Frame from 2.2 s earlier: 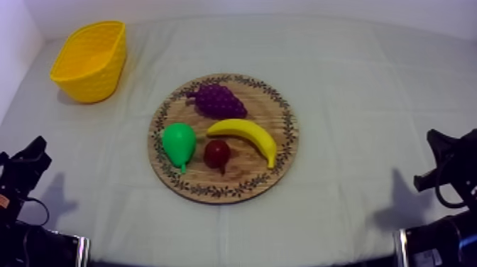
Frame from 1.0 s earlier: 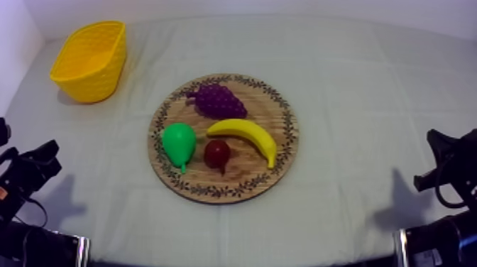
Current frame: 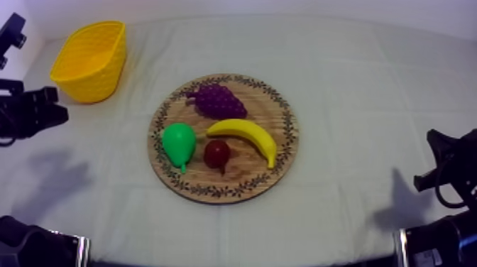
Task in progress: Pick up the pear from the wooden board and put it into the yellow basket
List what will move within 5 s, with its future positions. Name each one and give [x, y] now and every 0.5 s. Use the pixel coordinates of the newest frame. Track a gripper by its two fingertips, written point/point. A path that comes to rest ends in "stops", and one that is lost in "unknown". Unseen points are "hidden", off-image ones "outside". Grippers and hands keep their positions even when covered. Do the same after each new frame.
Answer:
left gripper: [67, 117]/[66, 111] [104, 107]/[105, 101] [142, 97]/[144, 90] [152, 88]/[163, 82] [146, 89]/[177, 79] [141, 102]/[185, 91] [141, 120]/[189, 110] [141, 138]/[193, 130] [149, 144]/[197, 137] [157, 147]/[200, 143] [161, 146]/[199, 142]

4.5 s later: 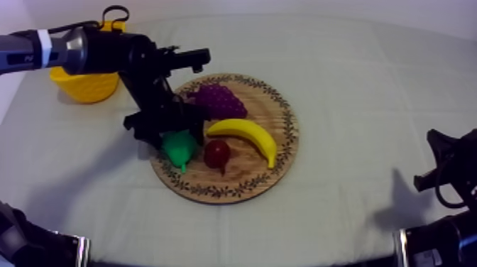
green pear: [179, 145] [179, 144] [176, 132] [167, 108] [159, 85] [150, 62] [121, 44] [90, 33] [72, 29] [77, 36] [87, 48]
left gripper: [158, 147]/[201, 143] [161, 146]/[199, 142] [159, 135]/[195, 131] [150, 111]/[187, 106] [141, 89]/[180, 81] [132, 68]/[172, 58] [105, 51]/[140, 39] [76, 40]/[106, 28] [60, 36]/[86, 23] [67, 43]/[90, 31] [77, 56]/[100, 44]

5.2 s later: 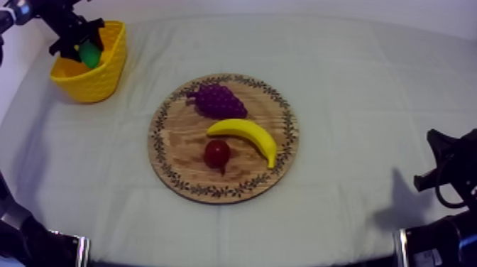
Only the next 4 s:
green pear: [89, 53] [96, 59] [95, 70] [92, 75] stops
left gripper: [79, 60]/[102, 49] [72, 62]/[101, 46] [64, 54]/[93, 38] [55, 46]/[81, 30] [40, 59]/[65, 43] [40, 70]/[48, 61] [38, 96]/[37, 90] [38, 122]/[34, 116] [43, 133]/[39, 129]

